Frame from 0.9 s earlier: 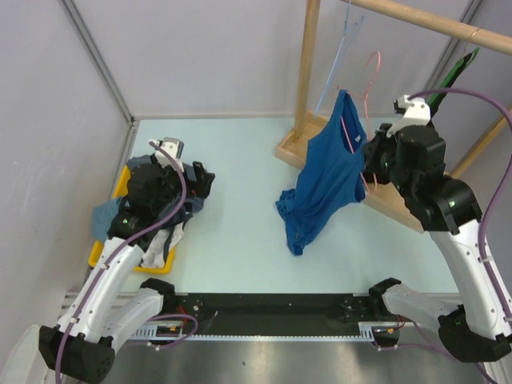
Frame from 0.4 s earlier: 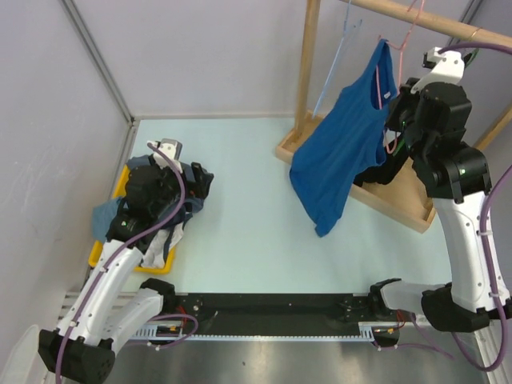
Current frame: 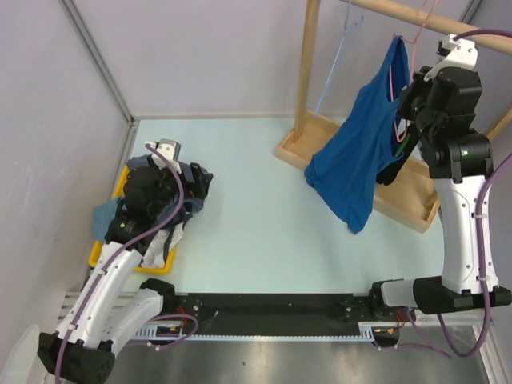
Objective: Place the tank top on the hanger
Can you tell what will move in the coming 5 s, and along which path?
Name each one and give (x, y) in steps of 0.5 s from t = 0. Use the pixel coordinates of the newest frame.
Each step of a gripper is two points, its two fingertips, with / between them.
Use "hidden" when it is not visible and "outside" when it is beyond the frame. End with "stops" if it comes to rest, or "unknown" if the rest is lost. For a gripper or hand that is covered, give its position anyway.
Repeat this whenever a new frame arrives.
pink wire hanger: (406, 72) (395, 81) (390, 75) (387, 79) (385, 82) (385, 82) (385, 82) (385, 82) (385, 81) (387, 80) (392, 78)
robot's right gripper: (405, 93)/(405, 93) (394, 102)/(394, 102) (391, 99)/(391, 99) (389, 98)/(389, 98) (371, 94)/(404, 100) (317, 120)/(355, 110) (286, 209)/(314, 199) (307, 205)/(333, 209) (313, 194)/(336, 202) (326, 190)/(336, 194) (333, 178)/(333, 178)

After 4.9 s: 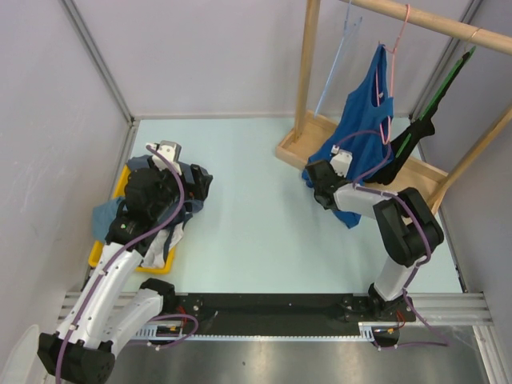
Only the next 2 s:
blue tank top: (356, 142) (373, 126) (376, 115) (371, 114) (360, 122)
pink wire hanger: (388, 80) (404, 71) (397, 70) (390, 72) (373, 75)
robot's right gripper: (332, 187)/(332, 187) (349, 147)/(349, 147) (353, 131)/(353, 131) (329, 145)/(355, 151) (301, 177)/(327, 172)

